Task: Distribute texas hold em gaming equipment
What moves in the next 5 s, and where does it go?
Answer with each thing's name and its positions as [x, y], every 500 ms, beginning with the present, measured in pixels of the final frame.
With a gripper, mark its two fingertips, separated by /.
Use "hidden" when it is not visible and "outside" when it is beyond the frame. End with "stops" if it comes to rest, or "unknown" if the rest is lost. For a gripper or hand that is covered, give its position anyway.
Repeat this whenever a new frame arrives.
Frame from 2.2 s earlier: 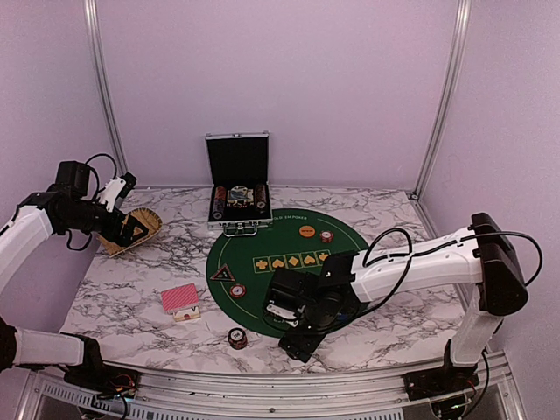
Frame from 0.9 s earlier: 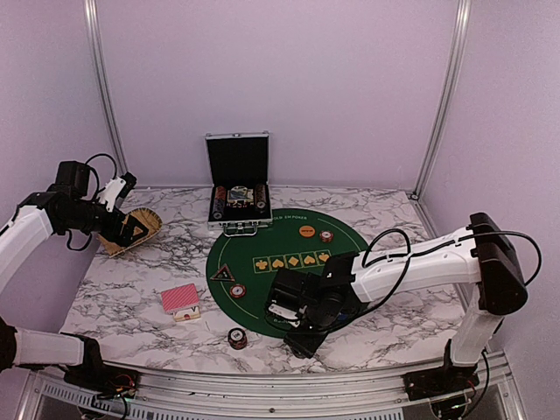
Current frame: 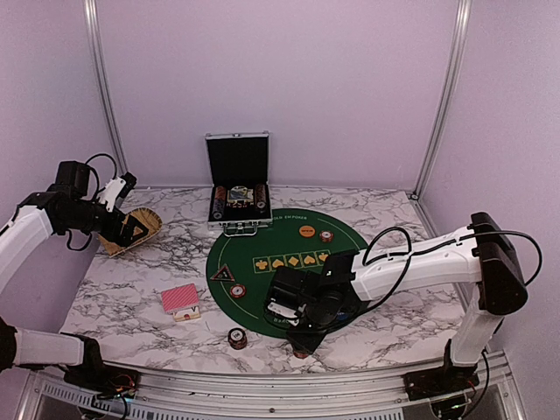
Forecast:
robot's right gripper: [296, 348]/[306, 337] [294, 345]/[303, 333] [308, 308]/[319, 299] [312, 313]/[323, 305] [316, 314]/[327, 307] [315, 316]/[330, 305] [296, 286]/[316, 273] [236, 331]/[254, 307] [229, 343]/[243, 320] [226, 345]/[237, 326] [229, 347]/[239, 329]

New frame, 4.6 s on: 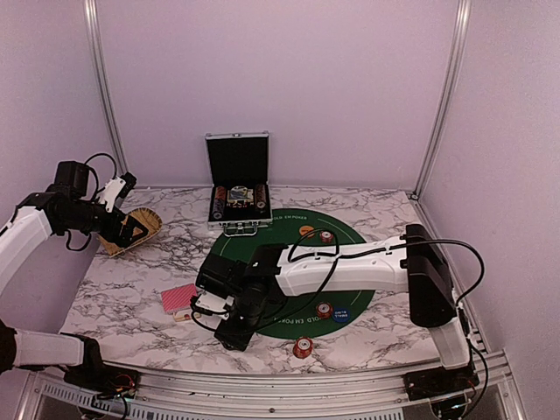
robot's right gripper: [227, 349]/[238, 329] [230, 346]/[240, 328] [230, 348]/[240, 329] [231, 347]/[239, 332] [232, 345]/[239, 332] [231, 334]/[239, 321] [242, 295]/[252, 284] [242, 265]/[253, 258] [241, 277]/[251, 269] [239, 275]/[251, 267] [228, 247]/[246, 236]

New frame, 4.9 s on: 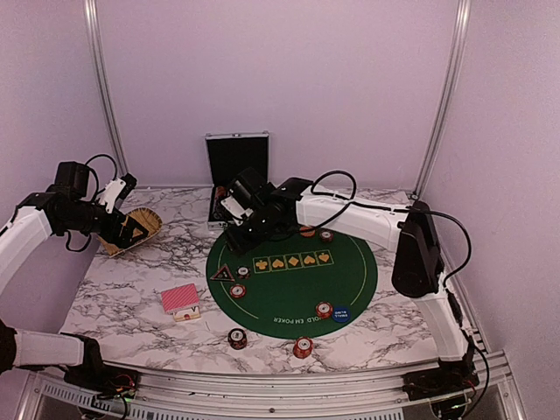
robot's right gripper: [228, 250]/[246, 239] [220, 314]/[240, 287] [229, 341]/[249, 309] [223, 345]/[241, 315] [227, 344]/[240, 321] [228, 349]/[239, 326] [231, 349]/[240, 331] [234, 347]/[240, 334] [234, 340]/[241, 327] [258, 277]/[268, 268] [315, 244]/[327, 240]

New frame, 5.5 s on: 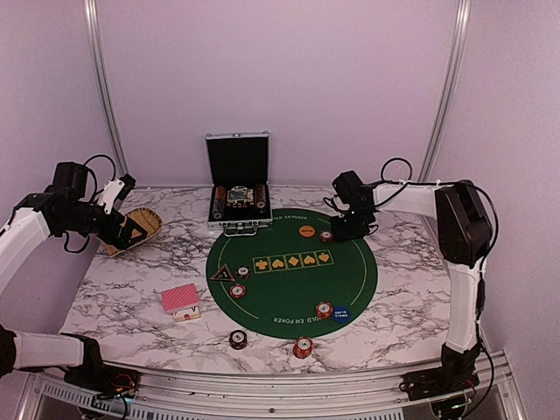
robot's right gripper: [334, 240]/[346, 237] [337, 242]/[348, 240] [336, 241]/[351, 239] [326, 220]/[344, 216] [241, 307]/[262, 285] [228, 344]/[244, 319] [230, 346]/[243, 325] [233, 347]/[243, 330] [234, 346]/[241, 332] [233, 345]/[240, 332] [239, 322]/[247, 310]

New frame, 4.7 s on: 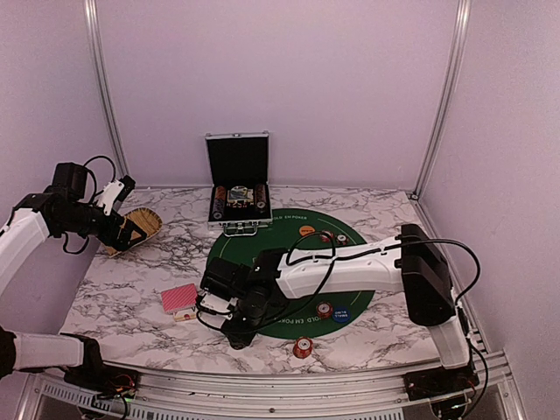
robot's left gripper: [123, 221]/[145, 236] [124, 222]/[145, 238] [134, 241]/[152, 259] [144, 259]/[158, 280] [153, 277]/[163, 304] [161, 285]/[167, 314] [165, 287]/[167, 318] [167, 291]/[168, 321] [169, 291]/[170, 321] stops
robot's right gripper: [233, 342]/[240, 330] [265, 306]/[275, 295] [346, 288]/[357, 283] [347, 293]/[359, 288] [335, 282]/[361, 274] [325, 255]/[355, 247] [303, 247]/[333, 241] [296, 248]/[326, 243] [293, 249]/[322, 244] [290, 249]/[318, 245] [288, 251]/[316, 247]

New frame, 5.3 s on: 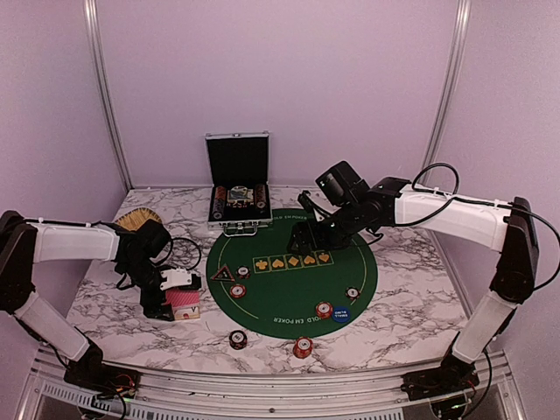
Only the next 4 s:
red-backed deck of cards: [179, 297] [179, 297] [180, 297] [181, 297] [182, 294] [186, 287] [190, 279] [194, 271] [195, 266]
robot's left gripper: [171, 292]/[172, 319] [170, 293]/[170, 320] [171, 293]/[171, 317] [171, 294]/[171, 314] [171, 290]/[171, 311] [171, 285]/[172, 307] [176, 273]/[178, 294] [183, 268]/[185, 290] [186, 261]/[188, 282]
robot's right gripper: [287, 251]/[314, 247] [287, 251]/[313, 248] [287, 254]/[312, 250] [281, 258]/[305, 256] [269, 262]/[291, 263] [261, 262]/[282, 265] [246, 264]/[265, 271] [219, 256]/[233, 268] [211, 258]/[223, 271]

